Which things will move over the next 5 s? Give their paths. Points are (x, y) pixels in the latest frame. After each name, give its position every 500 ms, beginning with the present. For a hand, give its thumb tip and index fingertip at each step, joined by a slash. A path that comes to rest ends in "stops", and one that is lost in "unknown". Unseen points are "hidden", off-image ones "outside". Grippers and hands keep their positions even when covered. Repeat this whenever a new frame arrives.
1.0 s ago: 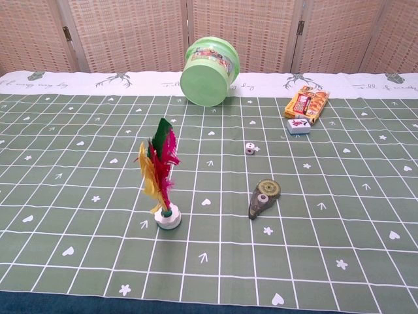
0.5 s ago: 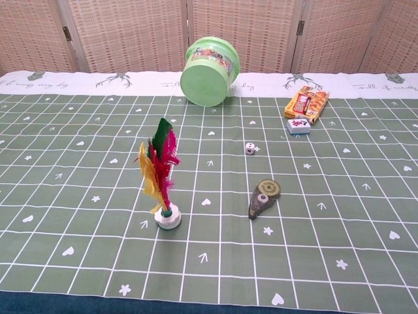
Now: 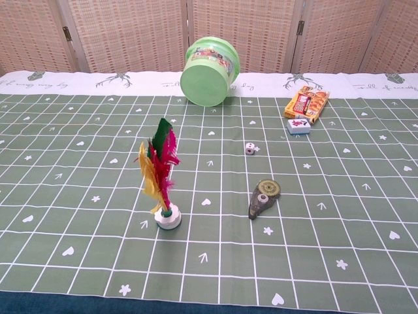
small white die: (250, 148) (250, 148) (250, 148) (250, 148) (250, 148) (250, 149) (253, 144) (277, 130) (304, 120) (266, 132) (230, 148)
right robot hand: outside (360, 118)/(331, 79) (292, 134)/(273, 108) (264, 147)/(253, 131) (255, 152)/(249, 141) (251, 153)/(248, 144) (254, 148)/(251, 139) (278, 134)/(274, 125) (315, 111)/(310, 90) (339, 68)/(330, 2) (390, 73)/(374, 7)

